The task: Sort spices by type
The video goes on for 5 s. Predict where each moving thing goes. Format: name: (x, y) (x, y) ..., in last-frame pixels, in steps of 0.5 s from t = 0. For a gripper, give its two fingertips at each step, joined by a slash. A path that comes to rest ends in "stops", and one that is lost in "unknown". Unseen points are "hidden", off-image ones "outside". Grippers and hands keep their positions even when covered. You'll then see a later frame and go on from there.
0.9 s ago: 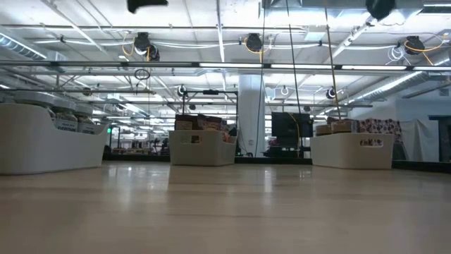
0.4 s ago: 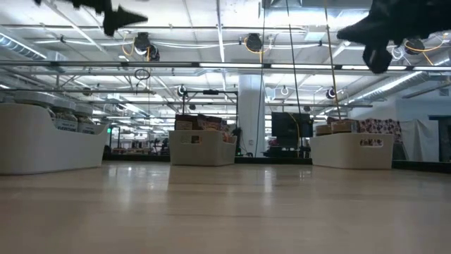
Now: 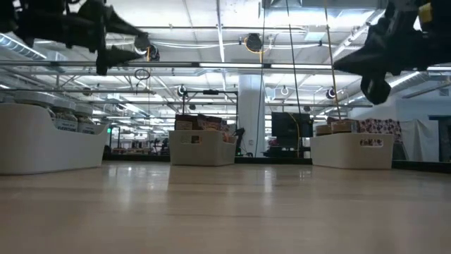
robot's left gripper: (145, 54)/(146, 33) (140, 84)/(142, 62) (131, 77)/(132, 57) (132, 75)/(131, 58) (131, 86)/(132, 76) (128, 99)/(130, 89) stops
robot's right gripper: (333, 63)/(333, 63) (340, 74)/(340, 74) (352, 80)/(352, 80) (355, 86)/(355, 86) (355, 90)/(355, 90) (357, 95)/(357, 95) stops

